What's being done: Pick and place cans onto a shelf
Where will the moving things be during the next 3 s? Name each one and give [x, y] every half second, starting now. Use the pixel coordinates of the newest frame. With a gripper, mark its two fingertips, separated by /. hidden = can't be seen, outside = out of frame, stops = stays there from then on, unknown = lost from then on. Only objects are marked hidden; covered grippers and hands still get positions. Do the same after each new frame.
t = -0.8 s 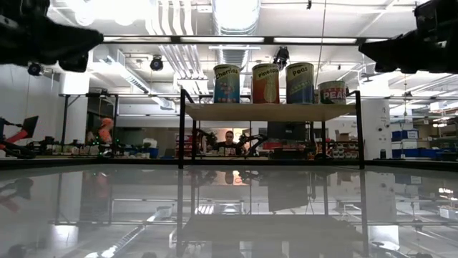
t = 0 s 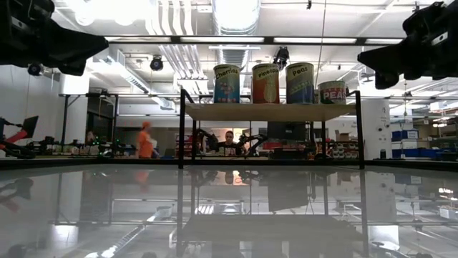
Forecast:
robot's right gripper: [357, 72]/[356, 73] [359, 67]/[358, 67] [358, 78]/[357, 78] [356, 79]/[356, 80] [356, 83]/[356, 83] stops

